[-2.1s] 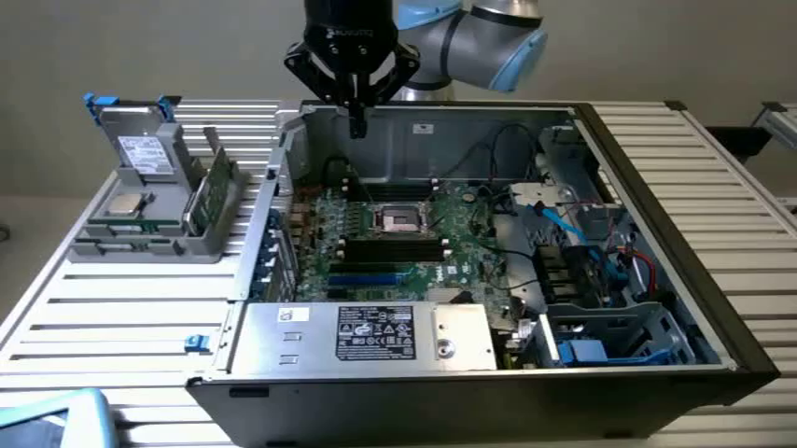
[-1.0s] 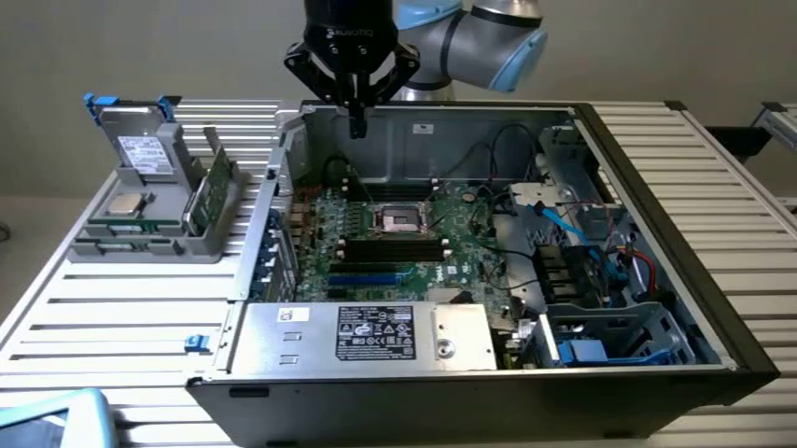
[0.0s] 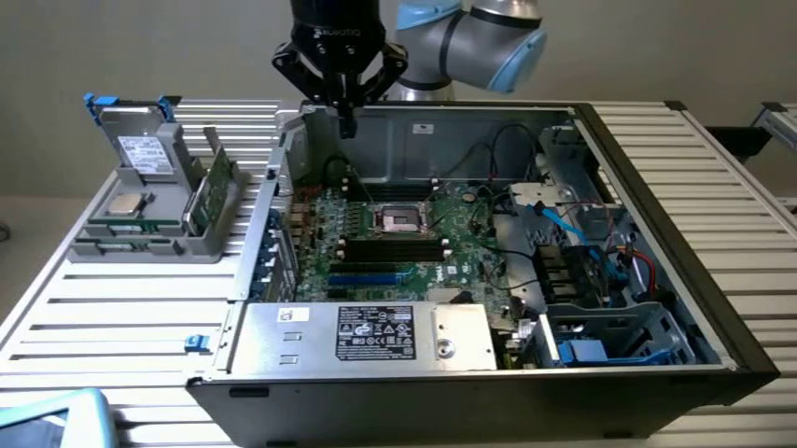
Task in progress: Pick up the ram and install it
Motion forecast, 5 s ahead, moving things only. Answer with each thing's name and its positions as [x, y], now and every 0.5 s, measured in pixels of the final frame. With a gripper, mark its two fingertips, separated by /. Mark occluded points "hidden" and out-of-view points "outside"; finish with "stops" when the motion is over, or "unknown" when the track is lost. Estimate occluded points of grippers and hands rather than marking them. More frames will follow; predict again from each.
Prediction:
gripper: [349, 132]/[348, 132] [332, 132]/[331, 132] [311, 132]/[310, 132] [290, 133]/[289, 132] [269, 133]/[268, 133] [248, 133]/[248, 133] [229, 132]/[228, 132] [210, 130]/[209, 130] [191, 128]/[190, 128] [172, 128]/[171, 128] [153, 129]/[152, 129]

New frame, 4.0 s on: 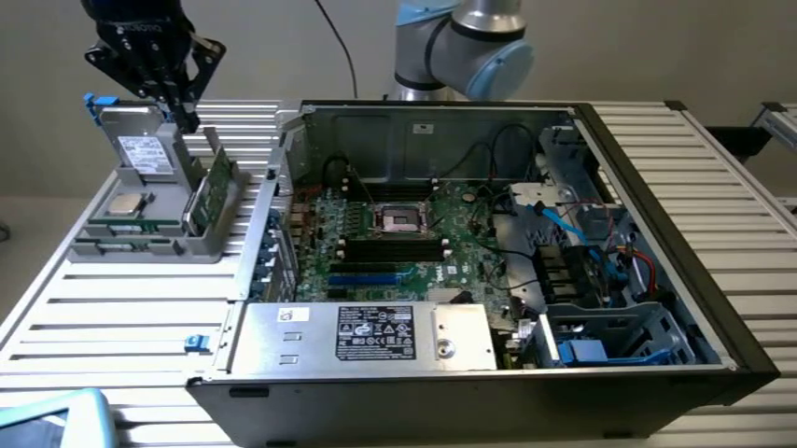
gripper: [191, 128]/[190, 128] [172, 128]/[171, 128] [153, 129]/[152, 129] [133, 130]/[132, 130] [114, 131]/[113, 131] [94, 131]/[93, 131] [76, 130]/[75, 130] [67, 129]/[66, 129] stops

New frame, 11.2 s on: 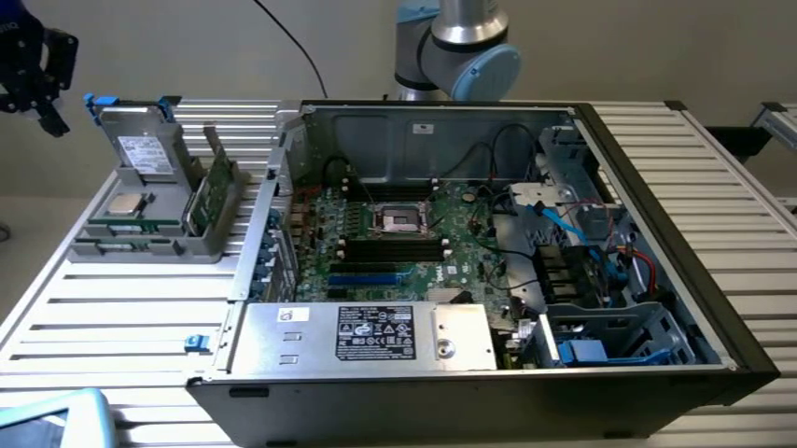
gripper: [59, 131]/[58, 132] [58, 132]/[57, 133] [56, 134]/[55, 134] [55, 136]/[55, 136] [56, 136]/[55, 137] [56, 136]/[55, 137] [56, 136]/[55, 137] [55, 137]/[55, 137] [56, 137]/[55, 137] [60, 133]/[50, 142] [64, 129]/[46, 145]

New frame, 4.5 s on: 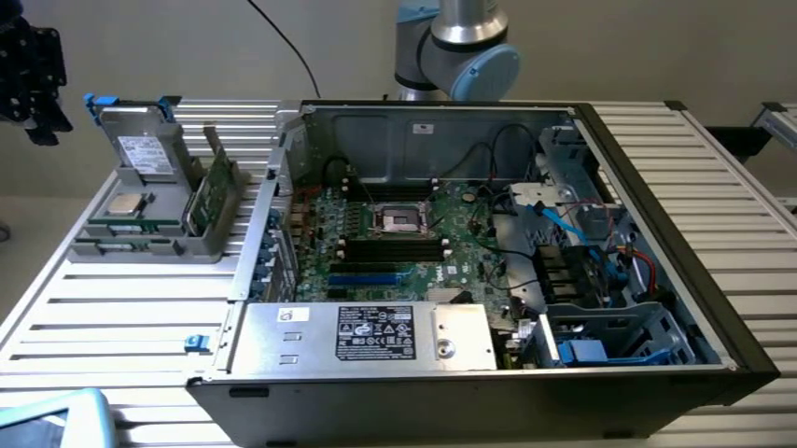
gripper: [60, 133]/[50, 142] [64, 129]/[46, 145] [70, 133]/[52, 150] [75, 138]/[57, 154] [76, 140]/[59, 157] [78, 142]/[61, 158] stops

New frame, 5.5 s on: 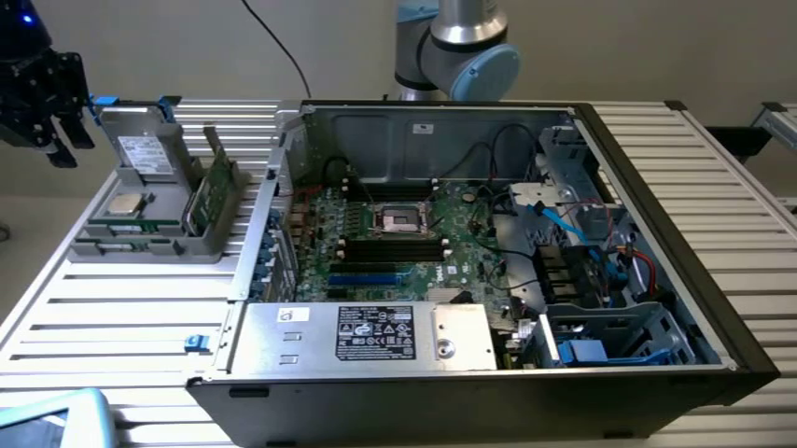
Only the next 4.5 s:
gripper: [84, 148]/[67, 165] [86, 151]/[69, 167] [88, 154]/[72, 171] [90, 157]/[74, 174] [92, 160]/[76, 177] [93, 162]/[77, 179] [93, 162]/[78, 179] [94, 163]/[78, 180] [96, 165]/[81, 182] [98, 170]/[82, 186]

